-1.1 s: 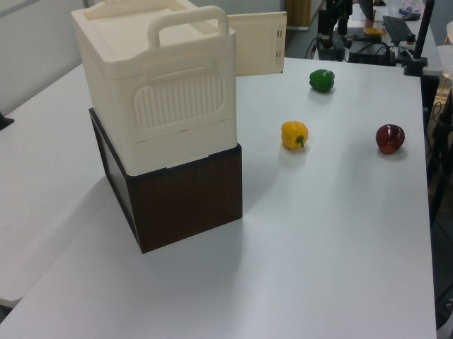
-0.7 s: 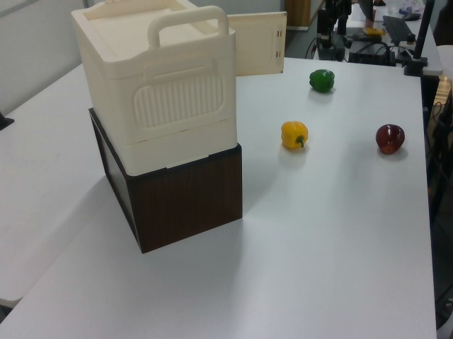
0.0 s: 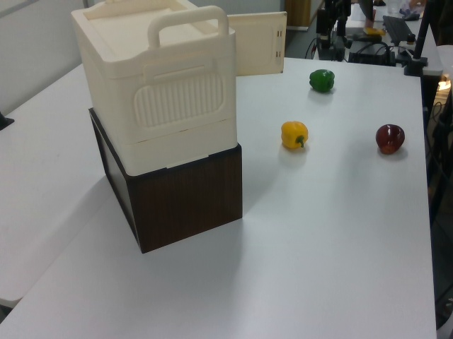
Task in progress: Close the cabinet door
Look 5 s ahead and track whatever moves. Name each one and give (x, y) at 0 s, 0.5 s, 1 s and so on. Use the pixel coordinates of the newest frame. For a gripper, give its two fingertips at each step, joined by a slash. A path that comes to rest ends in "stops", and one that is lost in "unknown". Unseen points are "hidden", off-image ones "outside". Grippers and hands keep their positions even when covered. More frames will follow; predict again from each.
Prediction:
cream cabinet door: (245, 45) (245, 45) (245, 45) (245, 45) (245, 45) (245, 45) (245, 45) (246, 47) (237, 57) (230, 62) (226, 64)
gripper: (341, 36)/(326, 48) (338, 39)/(324, 49) (330, 38)/(317, 47) (313, 39)/(306, 44) (292, 38)/(296, 46) (296, 40)/(299, 43) (284, 27)/(284, 27) (259, 42)/(260, 42) (252, 53)/(252, 53) (244, 67)/(244, 67) (240, 79)/(240, 79)

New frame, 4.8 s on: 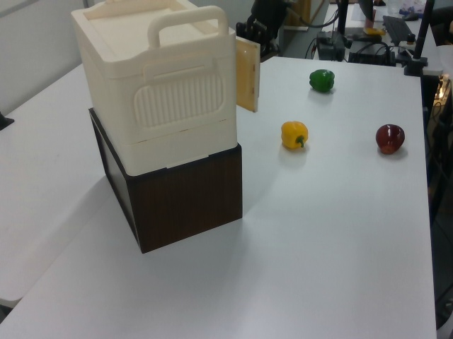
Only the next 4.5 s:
gripper: (241, 74)/(241, 74) (239, 83)/(239, 83) (237, 82)/(237, 83) (227, 88)/(227, 89) (226, 88)/(227, 88) (233, 91)/(233, 91) (261, 87)/(261, 87) (289, 82)/(288, 87) (311, 66)/(300, 80) (327, 42)/(311, 54)

